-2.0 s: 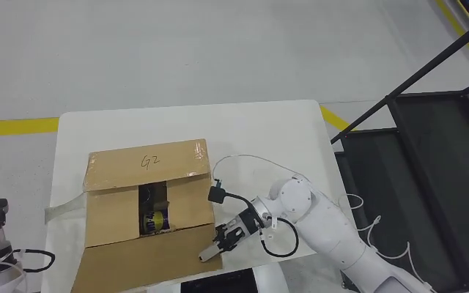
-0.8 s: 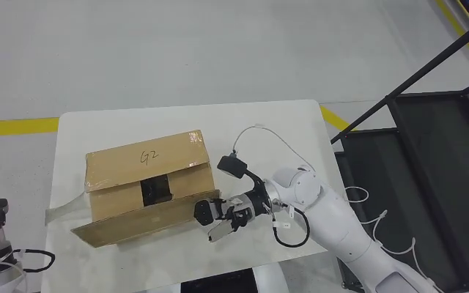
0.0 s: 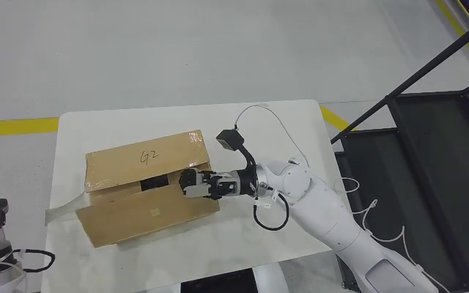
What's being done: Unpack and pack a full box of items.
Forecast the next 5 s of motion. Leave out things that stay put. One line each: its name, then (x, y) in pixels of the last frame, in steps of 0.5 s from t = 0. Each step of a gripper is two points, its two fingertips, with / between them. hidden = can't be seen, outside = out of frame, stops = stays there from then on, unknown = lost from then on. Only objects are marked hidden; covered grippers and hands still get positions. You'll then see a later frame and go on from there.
robot's left gripper: outside outside outside outside outside outside (11, 220)/(9, 204) (22, 217)/(17, 200) (62, 219)/(28, 202) (73, 217)/(18, 207) (68, 206)/(31, 197)
robot's right gripper: (189, 194)/(180, 181) (173, 180)/(173, 171) (171, 164)/(175, 162) (180, 161)/(188, 162) (175, 167)/(183, 168) (160, 171)/(180, 172) (154, 169)/(182, 171) (153, 170)/(180, 172) (143, 170)/(168, 172) stops

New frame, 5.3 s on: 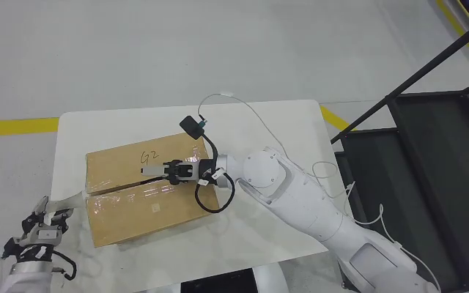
clear packing tape strip: (63, 204) (62, 205) (60, 205) (55, 202) (47, 200) (41, 197) (55, 188) (75, 177) (97, 171) (116, 169) (130, 167)
robot's left gripper: (67, 203)/(41, 196) (59, 205)/(36, 199) (52, 205)/(33, 200) (39, 205)/(29, 203) outside outside (17, 174)/(7, 171) (78, 166)/(74, 162) (111, 162)/(112, 159) (138, 170)/(145, 166) (138, 181)/(142, 181)
robot's right gripper: (143, 170)/(168, 172) (143, 170)/(168, 172) (143, 170)/(168, 172) (143, 170)/(168, 172) (143, 170)/(168, 172) (149, 167)/(174, 174) (153, 166)/(176, 174) (155, 165)/(178, 174) (152, 165)/(172, 175) (161, 159)/(179, 170) (167, 159)/(182, 170)

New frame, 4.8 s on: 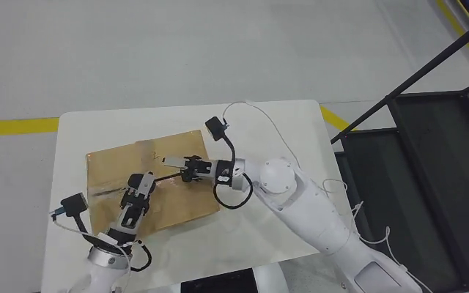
clear packing tape strip: (129, 167) (131, 168) (131, 168) (133, 168) (138, 174) (146, 181) stops
robot's left gripper: (146, 175)/(152, 173) (95, 188)/(92, 186) (83, 169)/(79, 162) (115, 168)/(114, 159) (138, 171)/(140, 164) (151, 171)/(156, 165) (139, 172)/(141, 166) (71, 189)/(50, 190) outside outside outside
robot's right gripper: (165, 159)/(181, 169) (173, 158)/(187, 168) (177, 158)/(190, 169) (182, 157)/(193, 168) (185, 157)/(196, 169) (191, 157)/(200, 168) (212, 148)/(217, 156) (179, 164)/(193, 164) (98, 187)/(140, 179) (87, 187)/(132, 179) (87, 187)/(132, 179)

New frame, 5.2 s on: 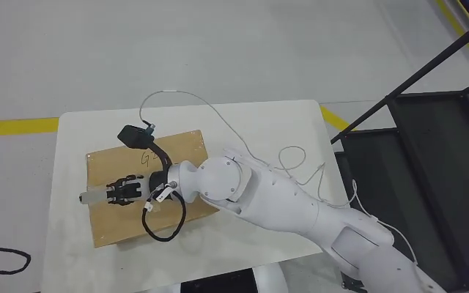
robot's right gripper: (79, 199)/(125, 188) (38, 209)/(99, 198) (20, 204)/(89, 196) (35, 192)/(99, 192) (58, 193)/(120, 191) (83, 184)/(139, 185) (111, 171)/(162, 178) (136, 163)/(182, 173) (158, 156)/(200, 170) (131, 166)/(176, 174) (48, 200)/(111, 192)

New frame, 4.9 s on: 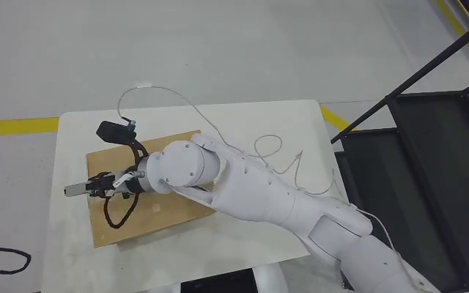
robot's right gripper: (62, 191)/(121, 187) (28, 202)/(94, 195) (33, 200)/(98, 193) (47, 194)/(108, 190) (77, 185)/(131, 184) (113, 173)/(161, 175) (144, 166)/(189, 169) (179, 152)/(219, 162) (151, 159)/(196, 163) (94, 187)/(145, 182) (125, 173)/(171, 176)

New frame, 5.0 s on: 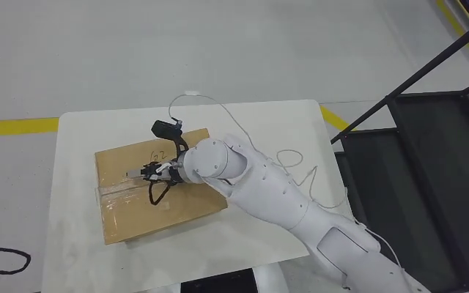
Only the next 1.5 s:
robot's right gripper: (125, 173)/(171, 176) (193, 146)/(228, 159) (229, 123)/(241, 133) (265, 127)/(285, 137)

